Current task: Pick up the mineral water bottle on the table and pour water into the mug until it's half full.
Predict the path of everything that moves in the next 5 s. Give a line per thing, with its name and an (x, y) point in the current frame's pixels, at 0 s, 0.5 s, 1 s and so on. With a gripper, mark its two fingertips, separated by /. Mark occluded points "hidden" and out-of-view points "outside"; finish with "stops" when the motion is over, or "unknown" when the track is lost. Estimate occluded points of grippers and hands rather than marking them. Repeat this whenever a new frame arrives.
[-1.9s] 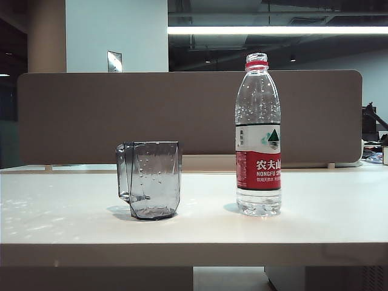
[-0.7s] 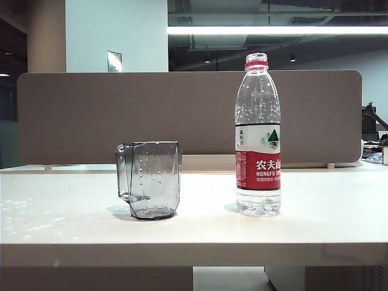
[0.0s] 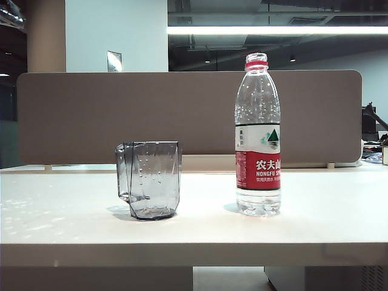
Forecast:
robot's left gripper: (22, 25)/(22, 25) (26, 37)/(26, 37) stops
robot's right gripper: outside outside outside outside (382, 29)/outside (350, 110)/(367, 119) (294, 160)/(330, 156) (259, 135)/(303, 139) (238, 156)/(278, 160) (230, 159)/(260, 162) (237, 161)/(255, 161)

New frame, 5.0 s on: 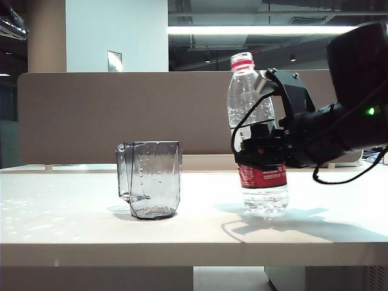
clear water bottle with red label: (256, 135) (251, 123) (252, 115) (254, 120) (245, 121) (249, 121) (247, 113) (239, 108) (232, 95) (234, 96) (237, 98)
robot's right gripper: (238, 161)/(256, 161) (244, 147)/(260, 140) (250, 140)/(261, 128) (257, 144)/(264, 128) (251, 145)/(255, 127) (256, 144)/(257, 125) (255, 132)/(256, 113) (242, 127)/(242, 107) (242, 117)/(242, 97) (244, 115)/(244, 96) (247, 117)/(246, 97)

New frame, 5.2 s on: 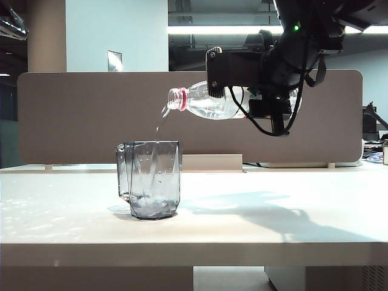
clear water bottle with red label: (238, 99) (244, 101) (244, 97) (243, 96) (242, 87) (242, 87) (240, 87) (239, 101) (251, 127) (250, 131) (248, 134)
robot's right gripper: (248, 117)/(246, 97) (255, 117)/(253, 97) (255, 113)/(253, 93) (255, 112)/(252, 92) (253, 102)/(251, 81) (253, 102)/(251, 81) (249, 103)/(253, 83) (230, 125)/(248, 118) (234, 150)/(254, 150) (232, 155)/(252, 156) (224, 154)/(250, 157)

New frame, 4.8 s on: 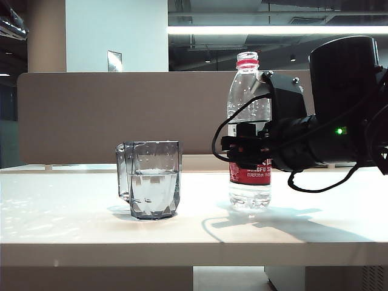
robot's right gripper: (230, 154)/(251, 156) (216, 152)/(258, 156) (232, 153)/(275, 157) (297, 132)/(301, 133) (322, 132)/(324, 132) (358, 171)/(359, 171) outside outside outside outside outside

